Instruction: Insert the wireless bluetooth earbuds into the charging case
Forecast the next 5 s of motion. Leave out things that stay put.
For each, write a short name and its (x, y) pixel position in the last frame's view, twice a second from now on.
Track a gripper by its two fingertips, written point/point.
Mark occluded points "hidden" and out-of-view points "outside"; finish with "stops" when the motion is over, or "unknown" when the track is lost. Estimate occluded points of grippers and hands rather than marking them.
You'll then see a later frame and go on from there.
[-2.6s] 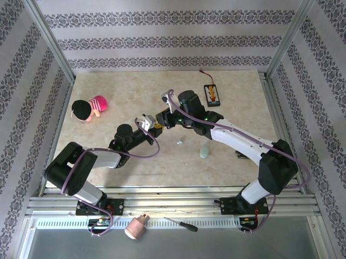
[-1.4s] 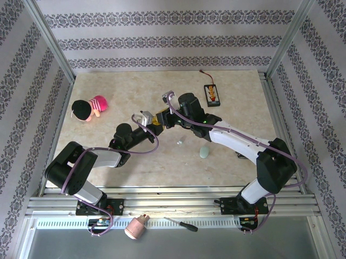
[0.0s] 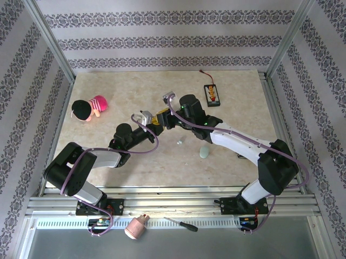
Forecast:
white charging case: hidden hidden hidden hidden hidden hidden (159, 124) (159, 127) (162, 131) (165, 132) (167, 131)
robot's left gripper: (162, 119)/(164, 121) (162, 120)/(164, 122) (162, 120)/(165, 122) (162, 120)/(164, 123) (162, 120)/(164, 122) (162, 120)/(164, 122) (161, 123)/(163, 126) (161, 125)/(162, 129) (163, 128)/(164, 131) (166, 137)/(167, 141) (167, 139)/(167, 142)
robot's right gripper: (157, 115)/(160, 114) (156, 117)/(159, 115) (156, 117)/(158, 115) (157, 118)/(159, 116) (157, 119)/(160, 116) (157, 120)/(165, 113) (161, 111)/(176, 107) (159, 118)/(175, 114) (164, 129)/(176, 118) (172, 141)/(172, 130) (168, 143)/(168, 137)

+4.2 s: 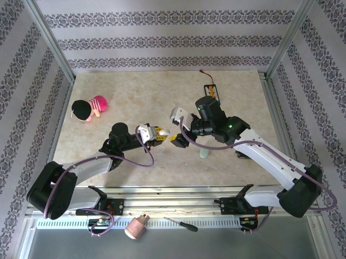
white charging case: (164, 132) (166, 131) (168, 130) (170, 129) (171, 123) (171, 117) (171, 110) stops
robot's left gripper: (165, 132)/(166, 135) (166, 139)/(167, 143) (167, 139)/(167, 143) (155, 129)/(164, 147) (148, 125)/(161, 140) (147, 126)/(161, 139) (147, 125)/(161, 138) (150, 123)/(163, 137) (149, 122)/(163, 136) (149, 123)/(163, 137) (151, 125)/(163, 140)
robot's right gripper: (170, 138)/(175, 123) (170, 143)/(170, 134) (169, 142)/(168, 139) (174, 132)/(175, 130) (168, 122)/(170, 121) (163, 112)/(166, 112) (177, 111)/(191, 110) (196, 140)/(213, 138) (200, 155)/(212, 155) (200, 154)/(208, 154) (192, 154)/(198, 152)

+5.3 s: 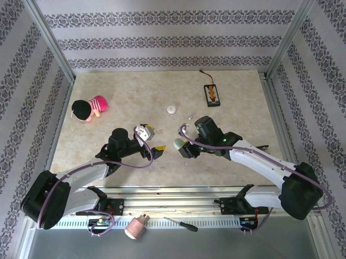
mint green charging case: (179, 145) (171, 148) (169, 148) (168, 147) (168, 147) (168, 147) (169, 148) (169, 148) (169, 146) (169, 144) (169, 143)
robot's left gripper: (154, 130)/(165, 146) (163, 140)/(167, 156) (166, 146)/(167, 156) (167, 146)/(168, 154) (167, 145)/(168, 154) (167, 147)/(168, 153) (167, 147)/(168, 153) (167, 148)/(167, 154) (167, 146)/(168, 153) (167, 145)/(168, 152) (168, 143)/(168, 149)
robot's right gripper: (180, 150)/(183, 146) (174, 154)/(175, 150) (171, 154)/(172, 148) (171, 154)/(171, 149) (170, 153)/(171, 148) (171, 154)/(171, 148) (172, 149)/(174, 140) (173, 143)/(179, 130) (175, 142)/(182, 128) (174, 142)/(182, 129) (172, 145)/(175, 135)

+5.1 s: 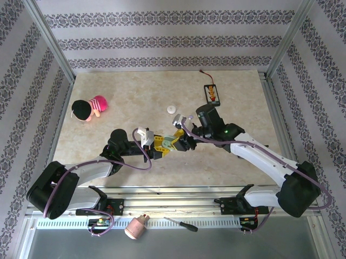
mint green charging case: (169, 143) (169, 143) (169, 142) (169, 140) (169, 139) (169, 140) (168, 138) (163, 135) (159, 132) (157, 131) (155, 130)
robot's left gripper: (168, 142)/(169, 149) (168, 143)/(168, 149) (168, 143)/(168, 149) (167, 140)/(168, 150) (167, 138)/(169, 151) (168, 140)/(169, 148) (169, 141)/(169, 147) (160, 135)/(162, 140) (158, 134)/(160, 139) (156, 132)/(159, 138) (154, 131)/(157, 137)
robot's right gripper: (172, 143)/(174, 137) (171, 143)/(174, 137) (174, 139)/(175, 137) (173, 137)/(173, 137) (173, 136)/(173, 136) (173, 136)/(173, 136) (171, 140)/(175, 132) (183, 131)/(192, 122) (184, 136)/(194, 137) (174, 142)/(183, 145) (172, 137)/(181, 141)

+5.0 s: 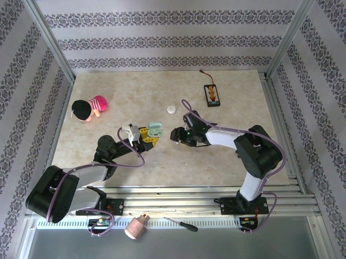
mint green charging case: (155, 130) (149, 127) (135, 120) (123, 119) (123, 119) (122, 120) (121, 120) (122, 120) (128, 123) (143, 129) (155, 135)
mint green earbud: (178, 142) (178, 140) hidden hidden hidden hidden hidden hidden hidden hidden (178, 134)
robot's left gripper: (154, 131)/(157, 137) (148, 127)/(152, 132) (134, 122)/(140, 126) (122, 122)/(128, 124) (120, 122)/(126, 125) (120, 123)/(126, 125) (120, 123)/(126, 125) (120, 123)/(126, 125) (126, 125)/(132, 128) (145, 131)/(148, 136) (155, 136)/(157, 142)
robot's right gripper: (172, 138)/(181, 141) (173, 133)/(181, 135) (176, 137)/(183, 133) (175, 142)/(179, 138) (176, 141)/(178, 137) (177, 142)/(179, 139) (177, 141)/(179, 138) (178, 140)/(179, 138) (181, 131)/(184, 130) (182, 134)/(184, 135) (177, 132)/(179, 133)

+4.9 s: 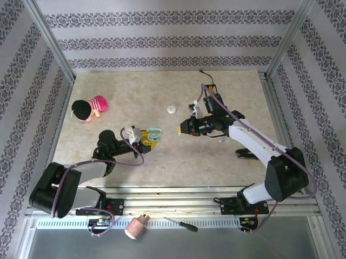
mint green charging case: (154, 134) (157, 136) (159, 136) (159, 135) (158, 134) (152, 128) (128, 118) (114, 111) stops
mint green earbud: (180, 133) (170, 137) (163, 140) (162, 139) (160, 138) (155, 132) (132, 120) (117, 113) stops
robot's left gripper: (153, 136)/(155, 141) (158, 138)/(159, 144) (159, 137)/(160, 143) (159, 137)/(160, 143) (159, 136)/(160, 142) (152, 130)/(154, 135) (126, 113)/(131, 117) (112, 114)/(117, 116) stops
robot's right gripper: (178, 131)/(180, 132) (166, 138)/(168, 138) (163, 139)/(165, 138) (162, 138)/(164, 137) (160, 139)/(166, 136) (166, 135)/(175, 130) (158, 137)/(169, 134) (136, 135)/(145, 132) (134, 140)/(140, 138) (138, 143)/(144, 141) (141, 143)/(147, 140)

